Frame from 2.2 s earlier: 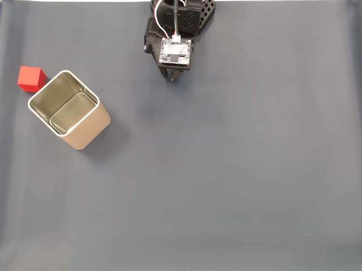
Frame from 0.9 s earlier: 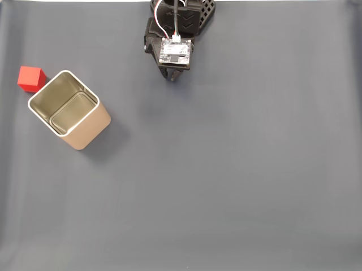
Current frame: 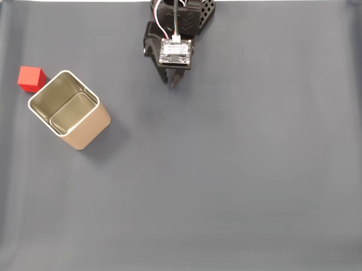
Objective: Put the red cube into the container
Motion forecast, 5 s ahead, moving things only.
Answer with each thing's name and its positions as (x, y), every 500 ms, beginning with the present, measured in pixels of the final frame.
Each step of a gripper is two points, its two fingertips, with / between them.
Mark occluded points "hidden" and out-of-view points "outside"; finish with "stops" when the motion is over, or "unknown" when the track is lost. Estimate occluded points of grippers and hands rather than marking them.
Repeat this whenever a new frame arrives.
gripper: (169, 80)/(169, 80) (159, 98)/(159, 98) (103, 76)/(103, 76) (39, 44)/(39, 44) (21, 33)/(17, 59) (34, 48)/(24, 81) (35, 63)/(25, 96) (45, 75)/(38, 106) (47, 75)/(42, 105) (46, 72)/(43, 89) (46, 72)/(44, 84)

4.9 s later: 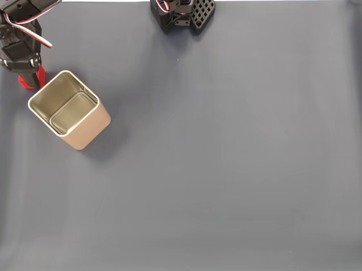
red cube: (32, 76) (22, 62) (36, 77) (55, 99) (61, 93) (56, 90) (61, 96) (76, 108) (79, 110) stops
gripper: (46, 72)/(44, 84) (40, 58)/(38, 70) (26, 63)/(27, 76) (68, 86)/(76, 98) (73, 82)/(81, 93) (68, 78)/(76, 90) (59, 77)/(82, 110) (49, 72)/(77, 115) (44, 70)/(70, 114) (41, 75)/(55, 98) (82, 101)/(82, 101)

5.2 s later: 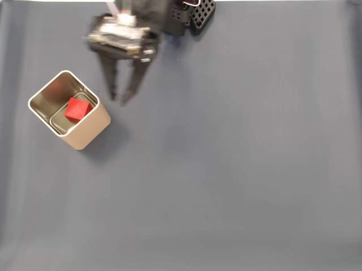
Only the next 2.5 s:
gripper: (117, 105)/(117, 105) (156, 95)/(156, 95) (165, 85)/(165, 85) (174, 71)/(174, 71) stops

